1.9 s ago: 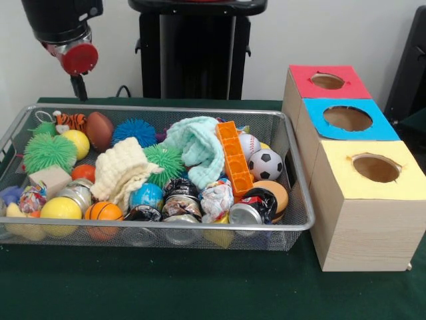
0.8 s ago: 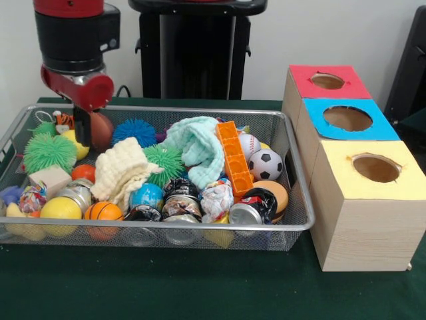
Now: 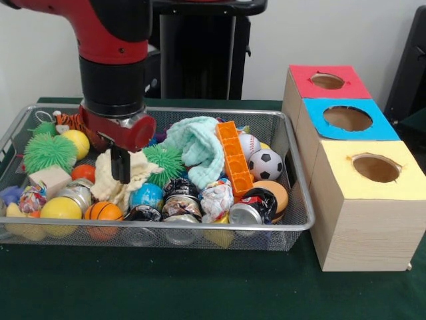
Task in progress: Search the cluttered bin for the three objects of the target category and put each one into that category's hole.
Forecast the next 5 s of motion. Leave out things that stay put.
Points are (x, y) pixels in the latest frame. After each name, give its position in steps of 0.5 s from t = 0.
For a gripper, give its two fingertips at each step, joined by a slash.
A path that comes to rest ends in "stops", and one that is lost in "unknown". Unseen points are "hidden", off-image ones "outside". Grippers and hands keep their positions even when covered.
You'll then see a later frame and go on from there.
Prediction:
cream cloth: (122, 173) (122, 173) (122, 173) (122, 173) (123, 176) (126, 180) (129, 180) (137, 178) (143, 160) (145, 126) (155, 118)
globe ball: (146, 199) (146, 199) (146, 199) (146, 199) (147, 199) (151, 199) (154, 199) stops
gripper: (114, 178)/(114, 178) (133, 189)/(115, 180) (125, 173)/(105, 161) (115, 161)/(97, 150) (120, 178)/(103, 168) (127, 187)/(111, 177) (133, 190)/(117, 180) (136, 186)/(135, 186) (141, 152)/(140, 152) (140, 103)/(140, 103) (154, 95)/(153, 95)

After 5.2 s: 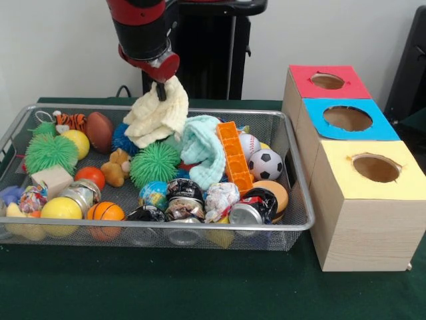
cream cloth: (158, 114) (157, 116) (156, 119) stops
globe ball: (155, 197) (155, 197) (155, 197) (155, 197) (155, 197) (155, 197) (155, 197) (155, 197) (153, 198) (147, 199) (146, 196)
gripper: (154, 96)/(154, 96) (155, 98)/(153, 97) (172, 103)/(155, 93) (170, 108)/(152, 99) (156, 118)/(137, 108) (137, 133)/(118, 122) (135, 155)/(116, 145) (154, 179)/(134, 169) (161, 198)/(141, 188) (150, 207)/(131, 198) (146, 209)/(124, 198)

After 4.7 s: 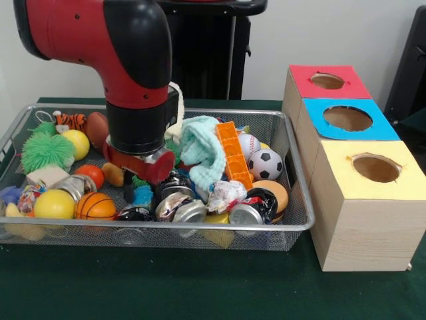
globe ball: (144, 199) (147, 193) (146, 189) (138, 196) stops
crushed black can: (176, 187) (177, 189) (175, 179) (164, 171) stops
crushed silver and gold can: (182, 213) (182, 221) (186, 221) (186, 221) (186, 221) (186, 221) (186, 221) (186, 221) (186, 221) (187, 222) (193, 221)
gripper: (147, 212)/(127, 203) (153, 199)/(131, 188) (153, 178)/(132, 166) (133, 158)/(114, 145) (117, 159)/(98, 146) (90, 140)/(72, 126) (57, 124)/(38, 109) (52, 149)/(31, 136) (101, 166)/(79, 156) (141, 179)/(119, 171) (168, 202)/(146, 195)

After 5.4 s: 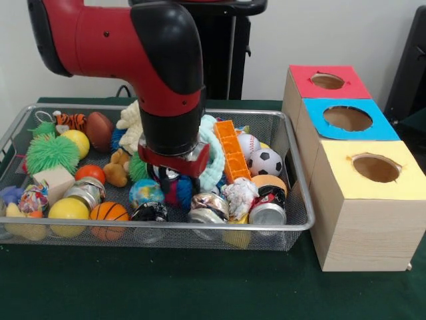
mint cloth: (201, 148) (207, 145) (209, 143) (210, 139) (208, 135) (196, 157) stops
blue puffer ball with eyes: (198, 185) (202, 181) (203, 179) (197, 174) (186, 167) (106, 83) (85, 86) (104, 148) (122, 171) stops
globe ball: (146, 196) (159, 199) (161, 199) (160, 200) (157, 201) stops
crushed black can: (164, 167) (156, 166) (154, 165) (146, 167) (133, 170) (125, 192) (125, 192) (125, 193) stops
crushed silver and gold can: (208, 215) (196, 218) (193, 219) stops
long orange toy brick: (233, 155) (238, 154) (241, 153) (245, 153) (248, 155) (234, 158) stops
crumpled white paper: (240, 197) (229, 202) (226, 203) stops
gripper: (187, 200)/(165, 193) (198, 186)/(177, 180) (198, 181)/(178, 174) (188, 179)/(188, 179) (163, 148)/(163, 148) (95, 69)/(95, 69) (65, 66)/(65, 66) (65, 91)/(45, 78) (98, 95)/(79, 84) (123, 105)/(104, 97) (133, 134)/(114, 128)

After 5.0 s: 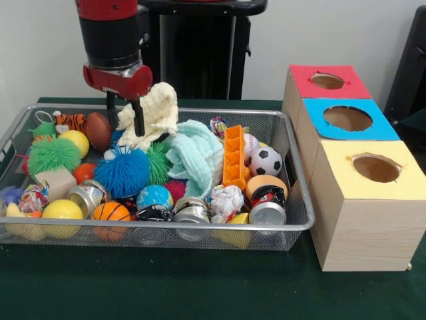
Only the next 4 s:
cream cloth: (149, 118) (148, 125) (149, 127) (147, 130) (138, 125) (121, 118) (109, 126) (109, 125) (110, 120)
mint cloth: (196, 157) (199, 157) (204, 163) (203, 168) (195, 162) (176, 152) (146, 156) (131, 161) (125, 162)
blue puffer ball with eyes: (122, 171) (122, 171) (123, 172) (122, 174) (120, 173) (114, 170) (98, 169) (87, 169) (83, 169)
globe ball: (154, 201) (154, 201) (154, 202) (153, 202) (153, 202) (152, 202) (150, 202) (147, 202) (144, 203)
green puffer ball: (152, 164) (153, 165) (156, 168) (154, 170) (147, 166) (131, 158) (116, 159) hidden hidden
gripper: (133, 134)/(114, 128) (178, 148)/(159, 144) (189, 174)/(169, 170) (186, 181)/(170, 178) (174, 174)/(174, 174) (147, 139)/(147, 139) (105, 152)/(105, 152) (98, 157)/(98, 157) (77, 156)/(77, 156)

